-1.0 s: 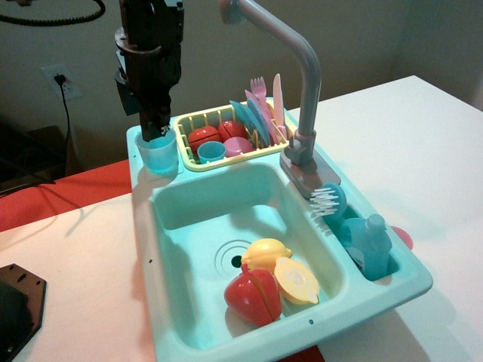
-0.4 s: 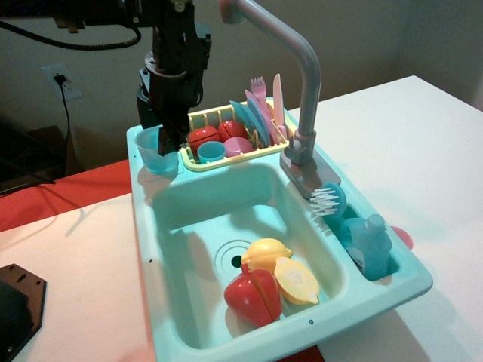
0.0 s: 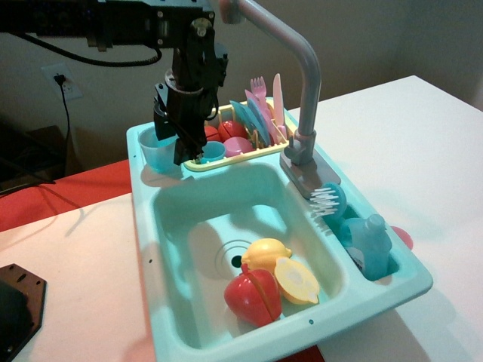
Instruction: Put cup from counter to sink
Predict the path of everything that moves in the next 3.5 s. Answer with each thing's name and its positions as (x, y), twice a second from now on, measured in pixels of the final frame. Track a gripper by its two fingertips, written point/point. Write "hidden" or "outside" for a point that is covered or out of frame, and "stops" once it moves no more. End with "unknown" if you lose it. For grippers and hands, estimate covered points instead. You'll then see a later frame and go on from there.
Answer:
translucent blue cup: (161, 149) (166, 150) (179, 150) (204, 149) (214, 172) (218, 195) (212, 191) (207, 184)
black robot gripper: (177, 164)/(198, 159) (173, 169)/(197, 170) (182, 173)/(211, 179) (212, 178)/(244, 186) (220, 201)/(252, 213) (221, 222)/(252, 237) (217, 213)/(248, 224) (214, 204)/(245, 210)

